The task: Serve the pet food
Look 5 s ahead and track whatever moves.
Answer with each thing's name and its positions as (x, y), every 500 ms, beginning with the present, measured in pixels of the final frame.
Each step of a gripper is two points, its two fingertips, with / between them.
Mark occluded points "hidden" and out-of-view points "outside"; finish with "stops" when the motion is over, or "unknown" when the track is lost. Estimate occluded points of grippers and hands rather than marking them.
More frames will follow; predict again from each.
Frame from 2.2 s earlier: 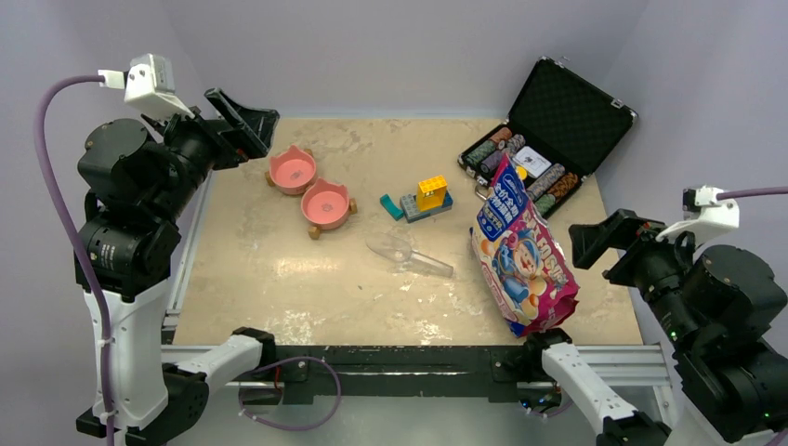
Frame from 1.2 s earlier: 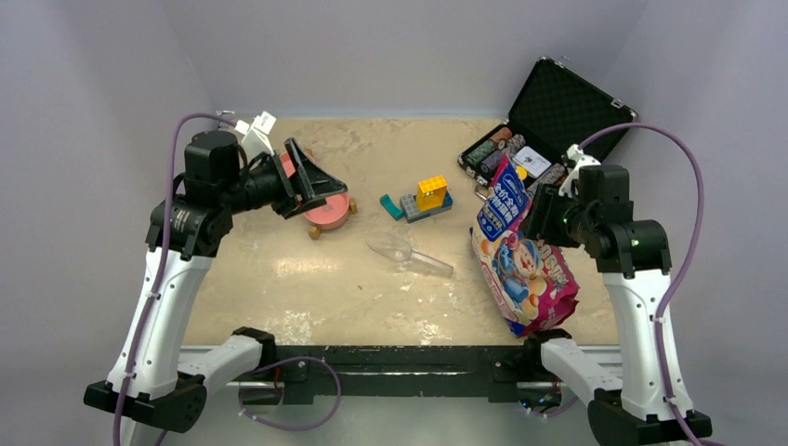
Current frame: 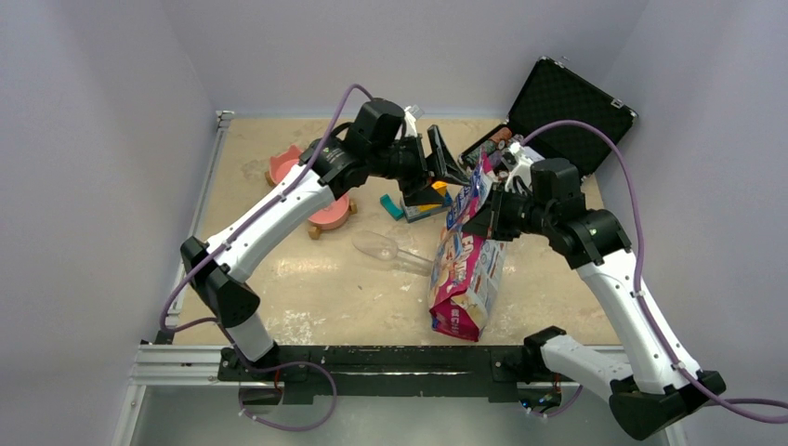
robot's left gripper: (445, 200)/(469, 183) (472, 203)/(481, 199) (470, 202)/(481, 197) (454, 199)/(462, 198) (446, 204)/(462, 201) (454, 212)/(470, 209) (455, 214)/(470, 211) (453, 200)/(465, 199) (456, 199)/(468, 197) (461, 199)/(468, 198) (472, 199)/(472, 199)
robot's right gripper: (463, 229)/(463, 229) (466, 235)/(476, 235) (479, 217)/(487, 217) (472, 210)/(479, 211) (473, 210)/(474, 211) (475, 213)/(475, 213) (475, 212)/(475, 212) (475, 212)/(475, 212) stops

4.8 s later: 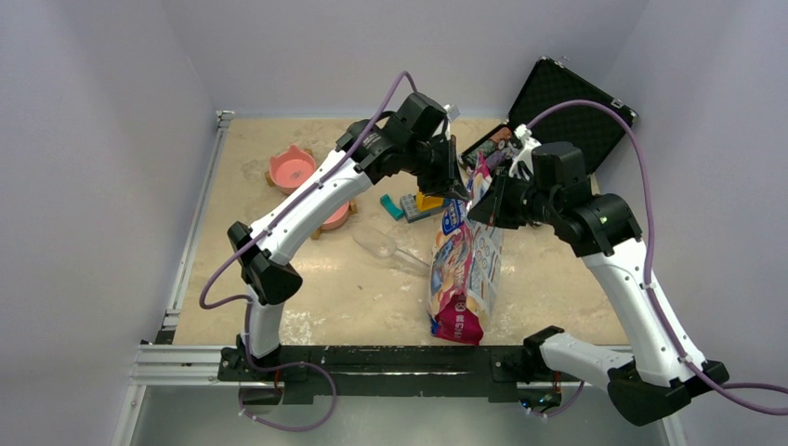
robot's left gripper: (468, 198)/(468, 198) (477, 198)/(477, 198) (478, 198)/(478, 198) (463, 199)/(463, 199) (461, 198)/(491, 191) (473, 197)/(482, 195) (469, 200)/(478, 199) (470, 200)/(470, 200) (468, 199)/(468, 199) (464, 198)/(464, 198) (448, 191)/(448, 191)
robot's right gripper: (470, 214)/(471, 214) (478, 207)/(483, 208) (477, 203)/(481, 205) (490, 205)/(490, 205) (490, 206)/(490, 206) (486, 204)/(486, 204) (483, 204)/(483, 204) (476, 204)/(476, 204) (470, 203)/(474, 203) (489, 205)/(489, 205) (518, 208)/(518, 208)

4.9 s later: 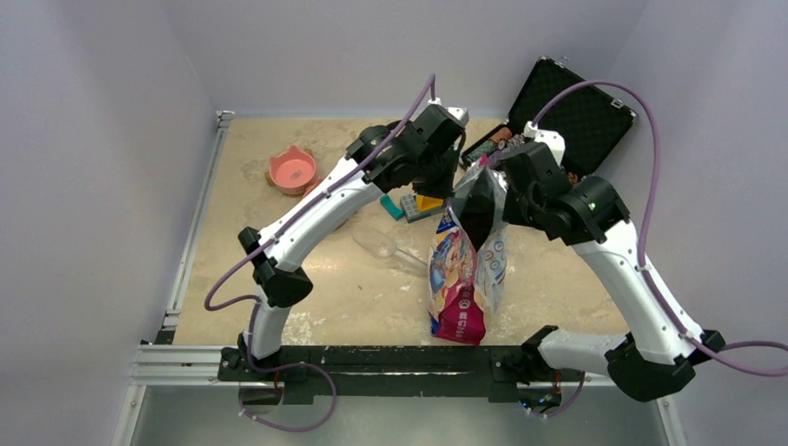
pink and blue pet food bag: (469, 256) (477, 256) (473, 257) (471, 257) (474, 256) (485, 255) (490, 252) (492, 249) (491, 255) stops
robot's left gripper: (450, 193)/(450, 193) (423, 175)/(423, 175) (435, 193)/(462, 197) (462, 210)/(462, 210) (460, 208)/(460, 208) (453, 205)/(453, 205) (461, 214)/(462, 214) (365, 244)/(388, 239) (391, 264)/(405, 242) (399, 260)/(407, 243) (410, 244)/(417, 234)
robot's right gripper: (515, 208)/(515, 208) (532, 214)/(532, 214) (517, 210)/(517, 210) (488, 222)/(517, 225) (503, 235)/(526, 243) (532, 232)/(532, 232) (534, 209)/(534, 209) (494, 216)/(494, 216) (500, 222)/(500, 222) (500, 227)/(500, 227) (501, 229)/(501, 229)

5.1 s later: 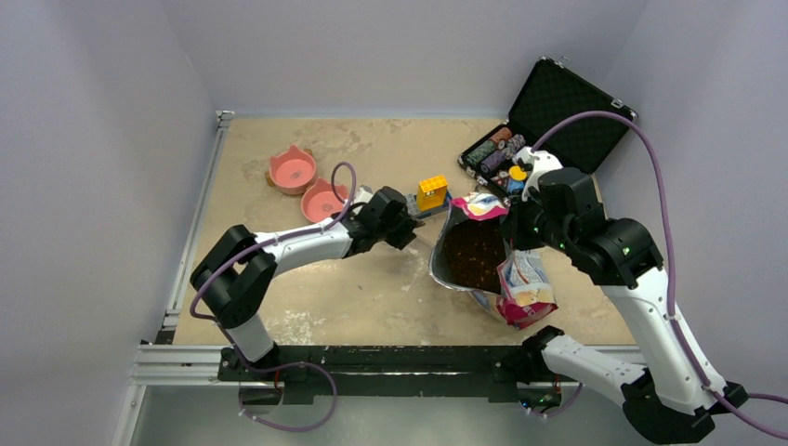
clear plastic scoop: hidden (394, 230) (394, 230) (393, 253) (393, 267) (392, 267) (391, 268) (397, 271) (410, 261) (402, 261) (391, 258)
robot's left gripper: (414, 235)/(421, 224) (414, 244)/(420, 235) (414, 248)/(416, 246) (396, 275)/(396, 275) (372, 285)/(383, 285) (379, 269)/(387, 272) (384, 280)/(393, 283) (398, 287)/(398, 287) (412, 273)/(412, 273) (398, 272)/(406, 270) (383, 273)/(396, 275)

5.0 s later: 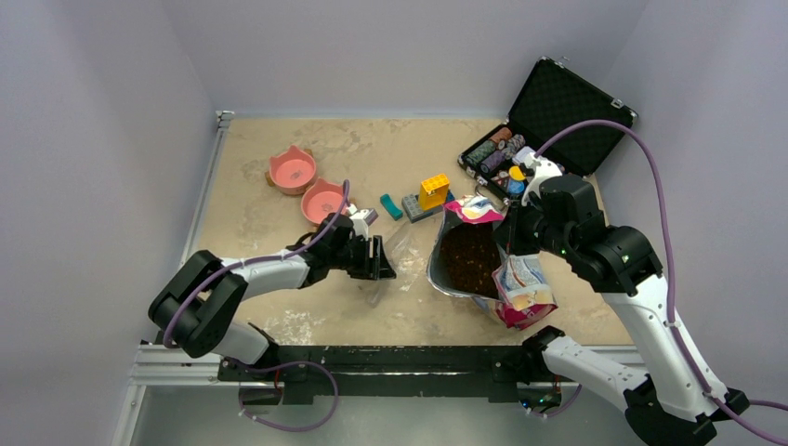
clear plastic scoop: (390, 257) (398, 261) (410, 270) (412, 270) (412, 270) (414, 274) (419, 276) (421, 262) (412, 259) (395, 258) (394, 254)
robot's left gripper: (381, 273)/(395, 275) (375, 274)/(391, 277) (388, 273)/(402, 278) (384, 272)/(399, 279) (394, 277)/(407, 288) (398, 287)/(402, 290) (420, 287)/(421, 283) (425, 271)/(427, 266) (413, 280)/(418, 259) (389, 264)/(410, 255) (383, 282)/(402, 278)

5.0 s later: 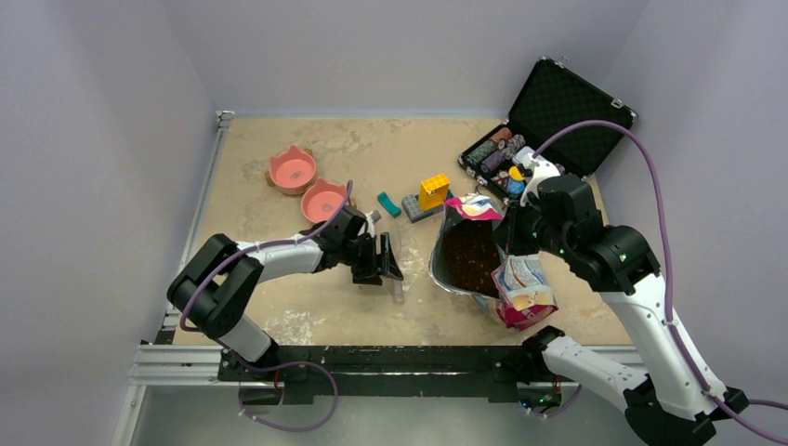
pink and blue pet food bag: (491, 260) (491, 260) (491, 260) (490, 260) (490, 260) (490, 260) (491, 260) (494, 259) (484, 263) (466, 275) (461, 278)
clear plastic scoop: (394, 254) (393, 254) (401, 253) (399, 251) (400, 248) hidden hidden (392, 271) (386, 285) (406, 291) (398, 296)
robot's left gripper: (382, 283)/(402, 278) (391, 270)/(405, 268) (393, 271)/(406, 266) (399, 266)/(407, 263) (397, 261)/(408, 259) (388, 261)/(397, 260) (391, 262)/(398, 262) (387, 289)/(391, 290) (374, 309)/(377, 305) (396, 313)/(402, 308) (381, 313)/(387, 310)
robot's right gripper: (493, 235)/(493, 235) (492, 235)/(492, 235) (492, 235)/(492, 235) (492, 236)/(492, 236) (492, 236)/(492, 236) (492, 236)/(492, 236) (492, 236)/(492, 236) (494, 229)/(494, 229) (470, 235)/(470, 235) (456, 251)/(456, 251) (445, 256)/(445, 256)

